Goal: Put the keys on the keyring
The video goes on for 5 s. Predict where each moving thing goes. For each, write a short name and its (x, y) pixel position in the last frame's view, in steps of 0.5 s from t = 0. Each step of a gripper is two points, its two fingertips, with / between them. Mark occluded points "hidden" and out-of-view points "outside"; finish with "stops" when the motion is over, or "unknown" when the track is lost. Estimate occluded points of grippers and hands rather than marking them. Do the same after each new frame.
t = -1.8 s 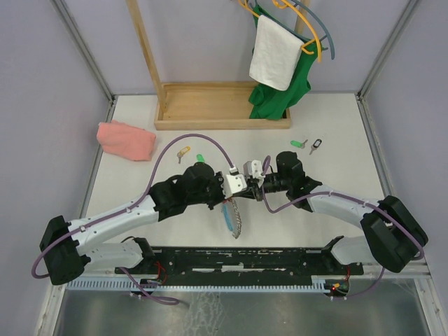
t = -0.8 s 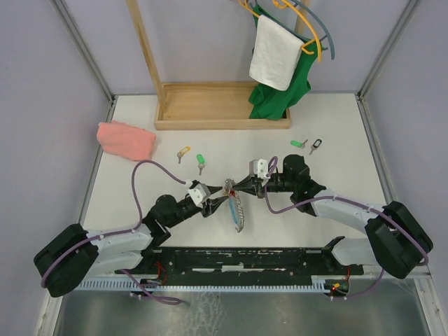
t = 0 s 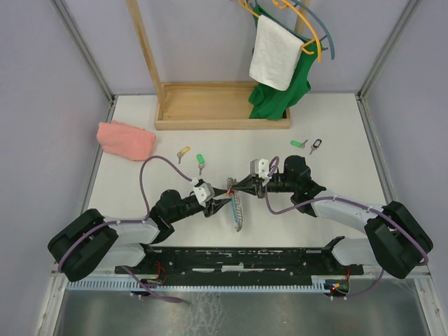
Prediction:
large keyring with blue handle and tagged keys: (235, 207) (236, 207) (234, 208) (232, 211) (236, 215) (238, 218) (238, 218) (238, 220) (235, 213) (233, 211) (228, 207)
robot's left gripper: (228, 191)/(231, 198) (232, 192)/(233, 194) (232, 195)/(232, 195) (229, 195)/(229, 195) (229, 196)/(229, 196) (229, 201)/(229, 201) (229, 200)/(229, 200) (229, 201)/(229, 201) (223, 199)/(223, 199) (225, 198)/(225, 198) (227, 192)/(227, 192)
robot's right gripper: (233, 186)/(233, 186) (232, 185)/(232, 185) (233, 183)/(233, 183) (235, 186)/(236, 183) (241, 195)/(242, 180) (240, 201)/(236, 190) (235, 203)/(232, 195) (232, 202)/(231, 199) (234, 197)/(234, 197) (237, 190)/(237, 190) (245, 186)/(245, 186)

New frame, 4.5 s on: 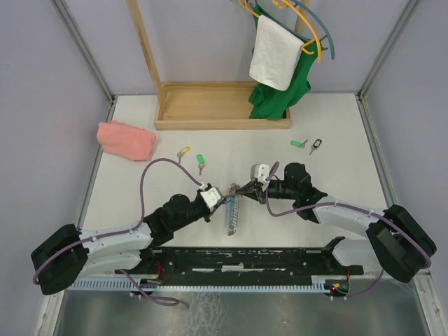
large keyring with blue handle and tagged keys: (233, 211) (228, 207) (228, 208) (229, 211) (229, 212) (230, 209) (234, 210) (229, 206) (235, 206) (237, 205) (237, 202)
robot's left gripper: (225, 198)/(225, 198) (228, 191)/(228, 191) (229, 190)/(229, 190) (231, 192)/(231, 192) (232, 192)/(232, 192) (230, 191)/(230, 191) (227, 193)/(227, 193) (230, 194)/(230, 194) (236, 195)/(236, 195) (234, 197)/(234, 197) (227, 198)/(230, 202)
robot's right gripper: (237, 190)/(237, 190) (245, 186)/(245, 186) (245, 193)/(247, 185) (240, 195)/(241, 187) (235, 198)/(236, 191) (235, 191)/(235, 191) (238, 188)/(238, 188) (239, 184)/(239, 184) (240, 180)/(240, 180) stops

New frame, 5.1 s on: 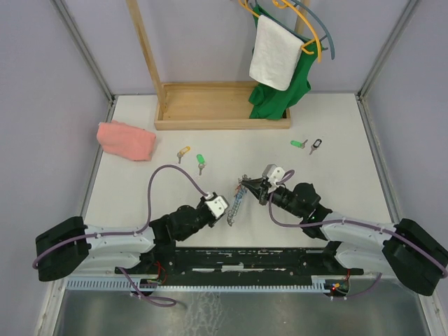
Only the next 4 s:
robot's left gripper: (224, 198)/(229, 203) (217, 189)/(226, 199) (222, 189)/(230, 199) (226, 194)/(234, 205) (232, 195)/(239, 203) (202, 172)/(218, 177) (155, 159)/(177, 159) (137, 167)/(161, 169) (138, 172)/(163, 175)
robot's right gripper: (242, 181)/(242, 181) (244, 184)/(244, 184) (242, 184)/(242, 184) (241, 183)/(241, 183) (253, 186)/(255, 184) (268, 183)/(289, 172) (304, 168)/(334, 163) (328, 176)/(360, 174) (328, 177)/(359, 175)

